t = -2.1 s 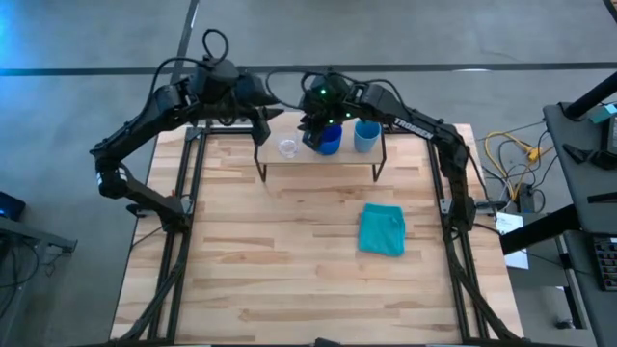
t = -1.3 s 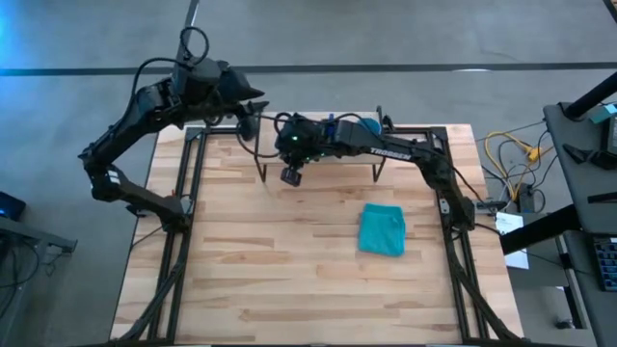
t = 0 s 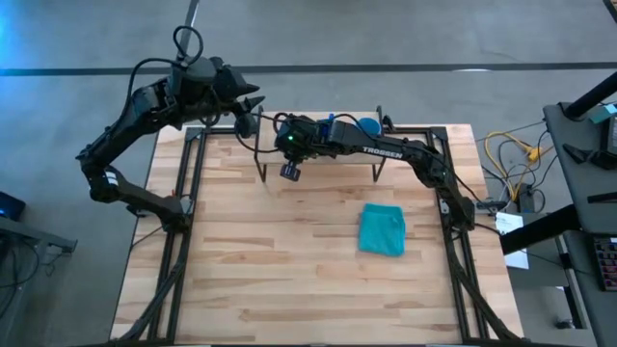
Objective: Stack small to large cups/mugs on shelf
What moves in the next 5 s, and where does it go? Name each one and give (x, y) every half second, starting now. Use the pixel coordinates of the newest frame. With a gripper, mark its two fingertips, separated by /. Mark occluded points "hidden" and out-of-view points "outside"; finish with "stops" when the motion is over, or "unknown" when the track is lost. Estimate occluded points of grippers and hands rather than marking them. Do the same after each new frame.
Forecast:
robot's left gripper: (258, 88)/(262, 96) (245, 76)/(251, 83) (218, 61)/(226, 67) (203, 59)/(211, 64) (219, 69)/(226, 74) (251, 86)/(254, 89) (248, 93)/(251, 96) (210, 92)/(213, 95) (182, 105)/(185, 107) (185, 124)/(187, 125) (209, 135)/(211, 136)
robot's right gripper: (284, 150)/(284, 150) (285, 143)/(285, 143) (281, 140)/(282, 140) (273, 149)/(273, 149) (268, 152)/(268, 152) (273, 145)/(273, 145) (274, 143)/(275, 139) (327, 139)/(329, 135) (363, 121)/(365, 118) (370, 136)/(371, 133) (390, 161)/(390, 158)

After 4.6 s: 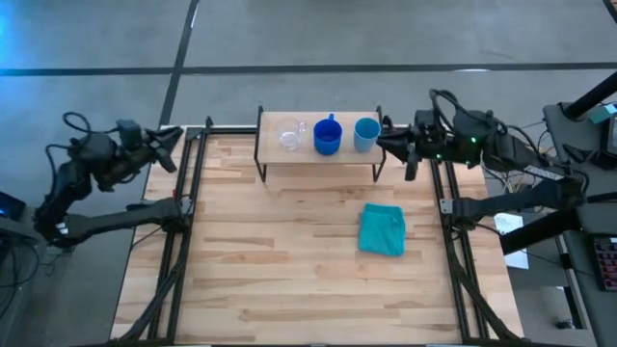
robot's left gripper: (190, 126)/(192, 127) (211, 139)/(213, 141) (215, 152)/(217, 153) (234, 157)/(234, 159) (237, 159)/(238, 160) (238, 159)/(240, 160) (239, 160)/(241, 162) (234, 157)/(235, 158) stops
robot's right gripper: (374, 141)/(375, 138) (396, 164)/(396, 161) (417, 181)/(416, 178) (401, 192)/(400, 190) (394, 186)/(394, 183) stops

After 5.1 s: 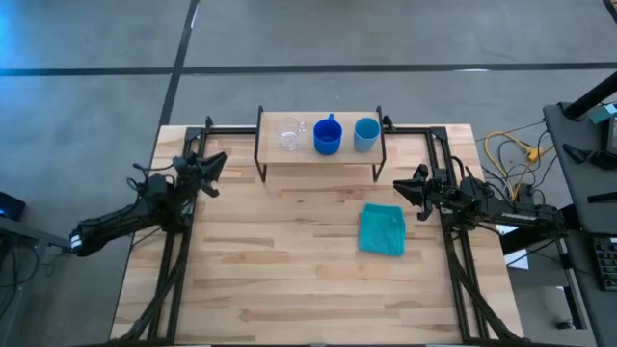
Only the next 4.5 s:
robot's left gripper: (229, 155)/(230, 157) (236, 167)/(237, 168) (243, 183)/(244, 185) stops

